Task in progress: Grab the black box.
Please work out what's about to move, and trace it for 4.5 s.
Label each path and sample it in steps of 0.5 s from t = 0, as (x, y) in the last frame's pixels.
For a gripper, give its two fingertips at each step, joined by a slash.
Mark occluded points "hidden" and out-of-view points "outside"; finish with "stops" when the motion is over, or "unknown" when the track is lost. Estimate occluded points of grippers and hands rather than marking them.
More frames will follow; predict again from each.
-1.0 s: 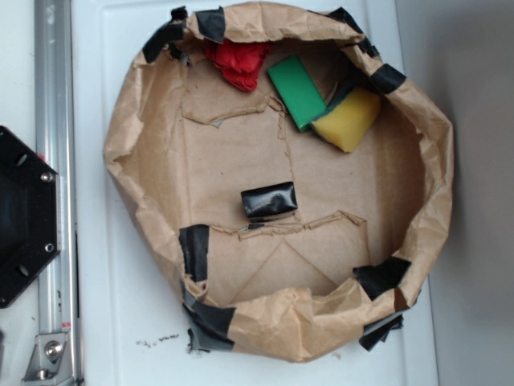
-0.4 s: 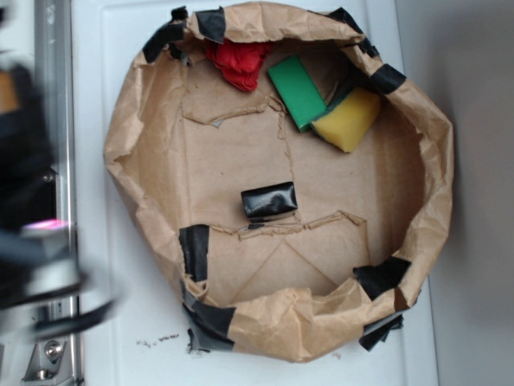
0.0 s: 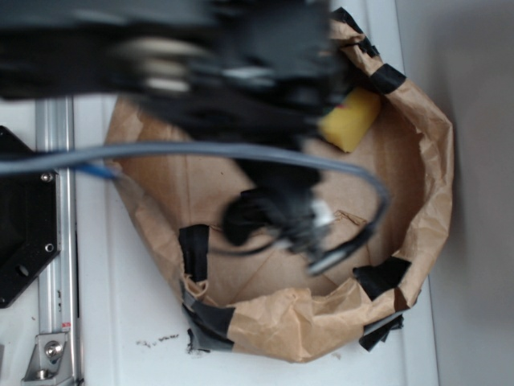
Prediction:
robot gripper: (293, 101)/(289, 173) (303, 145)/(302, 209) (269, 169)/(267, 229) (263, 161)/(262, 223) (233, 141)/(229, 213) (227, 109)/(217, 189) (271, 129)/(262, 197) (280, 163)/(275, 223) (285, 181)/(281, 233) (281, 129)/(279, 169)

